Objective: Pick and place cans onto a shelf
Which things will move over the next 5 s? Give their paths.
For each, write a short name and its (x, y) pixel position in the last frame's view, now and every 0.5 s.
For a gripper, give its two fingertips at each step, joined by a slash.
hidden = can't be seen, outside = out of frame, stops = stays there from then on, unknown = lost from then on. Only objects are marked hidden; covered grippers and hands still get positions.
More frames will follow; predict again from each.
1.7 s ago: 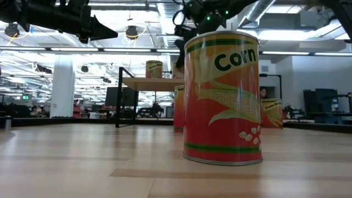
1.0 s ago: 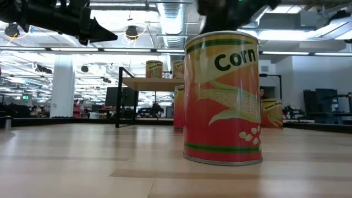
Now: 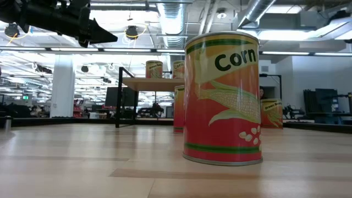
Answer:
robot's right gripper: outside outside outside (303, 32)/(303, 32) (228, 36)/(228, 36) (229, 57)/(229, 57) (228, 58)/(228, 58) (229, 59)/(228, 59) (226, 59)/(226, 59) (231, 41)/(231, 41) (242, 57)/(242, 57)

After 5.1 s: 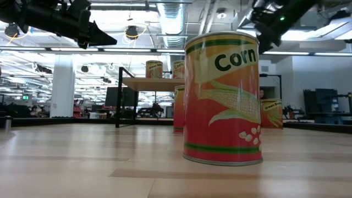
green beans can: (272, 114) (272, 114) (270, 114) (270, 114) (275, 109) (276, 75) (236, 27) (168, 35) (158, 54) (151, 63) (155, 65)
robot's right gripper: (246, 57)/(246, 57) (271, 77)/(271, 77) (271, 100)/(276, 98) (270, 102)/(273, 100) (274, 99)/(274, 99) (278, 62)/(278, 62) (239, 2)/(239, 2) (170, 20)/(170, 20) (158, 45)/(158, 45) (155, 49)/(155, 49) (155, 48)/(155, 47)

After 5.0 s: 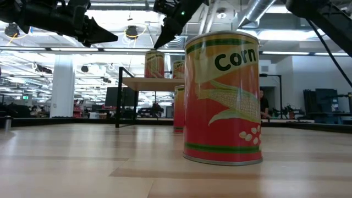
robot's left gripper: (118, 39)/(118, 39) (118, 39)/(118, 39) (117, 39)/(117, 39) (117, 40)/(117, 40) (115, 48)/(115, 48) (114, 48)/(114, 48) (122, 39)/(122, 39) (83, 40)/(83, 40) outside outside outside
robot's right gripper: (155, 48)/(155, 47) (168, 56)/(168, 56) (163, 61)/(163, 61) (157, 60)/(157, 60) (159, 57)/(159, 57) (151, 49)/(151, 49) (203, 32)/(203, 32) (231, 36)/(231, 36) (238, 35)/(238, 35) stops

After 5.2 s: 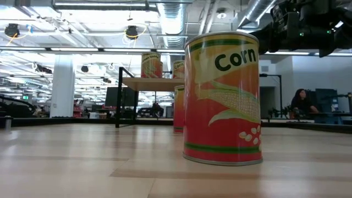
blue carrots can: hidden hidden (126, 80) (171, 92) (199, 99) hidden hidden hidden hidden hidden hidden
robot's left gripper: outside outside (130, 46)/(130, 46) (182, 57)/(182, 57) (198, 72)/(198, 72) (206, 55)/(206, 53) (183, 14)/(183, 14) (157, 37)/(157, 37) (156, 39)/(156, 39) (156, 39)/(156, 39) (158, 41)/(158, 41)
robot's right gripper: (237, 37)/(237, 37) (237, 39)/(237, 39) (237, 36)/(237, 36) (237, 32)/(237, 32) (239, 28)/(239, 29) (239, 29)/(239, 29) (239, 32)/(239, 32) (233, 19)/(233, 19) (221, 39)/(220, 40) (218, 50)/(215, 52) (234, 52)/(225, 59)

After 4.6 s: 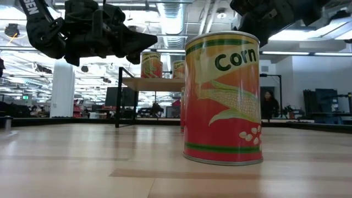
robot's left gripper: (156, 39)/(156, 39) (158, 41)/(158, 41) (158, 41)/(158, 41) (158, 44)/(158, 44) (162, 27)/(162, 27) stops
robot's right gripper: (219, 51)/(216, 54) (237, 51)/(227, 58) (225, 72)/(213, 71) (211, 87)/(205, 86) (213, 71)/(212, 71) (222, 6)/(222, 6) (227, 43)/(227, 43) (229, 49)/(229, 49) (225, 56)/(225, 56) (225, 54)/(225, 54) (229, 24)/(229, 25)

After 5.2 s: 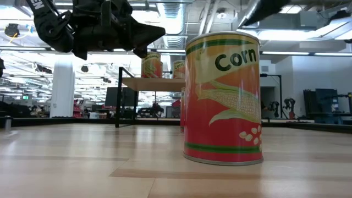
red and orange can: (194, 109) (194, 109) (194, 109) (195, 109) hidden hidden (195, 107) (194, 106) (195, 97) (195, 49) hidden
robot's left gripper: (164, 31)/(164, 31) (178, 55)/(178, 55) (189, 79)/(188, 81) (192, 91)/(191, 92) (196, 82)/(196, 82) (198, 78)/(198, 78) (198, 77)/(198, 78) (201, 73)/(200, 74) (185, 19)/(183, 18) outside outside
robot's right gripper: (242, 24)/(242, 24) (249, 46)/(248, 46) (250, 36)/(250, 36) (254, 29)/(253, 30) (237, 42)/(232, 45) (219, 72)/(212, 71) (213, 84)/(209, 83) (212, 85)/(212, 85) (213, 82)/(213, 82) (202, 31)/(202, 31) (208, 37)/(208, 37)

